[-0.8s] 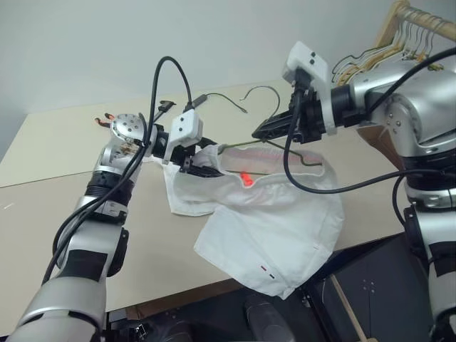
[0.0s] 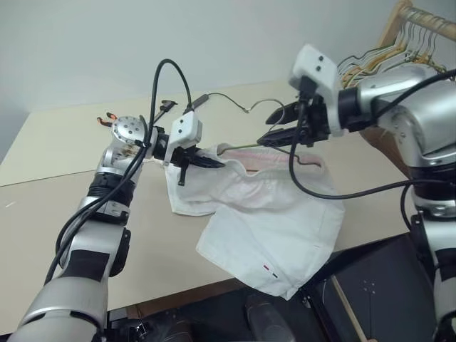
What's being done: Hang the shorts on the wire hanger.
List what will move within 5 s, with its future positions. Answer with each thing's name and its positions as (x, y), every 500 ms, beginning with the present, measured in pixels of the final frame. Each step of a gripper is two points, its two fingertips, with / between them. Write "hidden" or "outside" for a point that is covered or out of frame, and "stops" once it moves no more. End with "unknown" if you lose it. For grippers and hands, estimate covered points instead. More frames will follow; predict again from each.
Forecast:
white shorts: (263, 212) (260, 212) (260, 212) (259, 212) (261, 210) (271, 212) (334, 201) (403, 191) (415, 193) (411, 195) (413, 201)
green wire hanger: (268, 154) (264, 153) (264, 153) (261, 161) (269, 160) (311, 158) hidden hidden hidden hidden hidden
left gripper: (225, 165)/(222, 162) (222, 162)/(220, 160) (222, 162)/(220, 160) (222, 166)/(220, 163) (228, 160)/(222, 136) (230, 89)/(211, 59) (269, 85)/(240, 61) (302, 94)/(268, 71) (312, 97)/(278, 73) stops
right gripper: (256, 142)/(265, 123) (327, 168)/(341, 138) (291, 180)/(306, 150) (285, 183)/(288, 180) (293, 187)/(295, 185) (318, 201)/(321, 199) outside outside outside (450, 181)/(444, 170) outside

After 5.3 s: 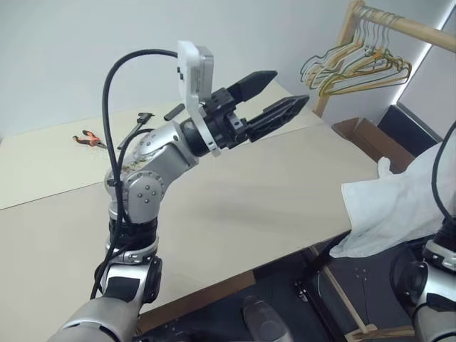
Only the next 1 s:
white shorts: (413, 203) (399, 205) (413, 232)
left gripper: (309, 96)/(278, 72) (291, 85)/(257, 58) (206, 180)/(184, 150)
right gripper: outside (388, 121)/(400, 101) (263, 180)/(278, 146)

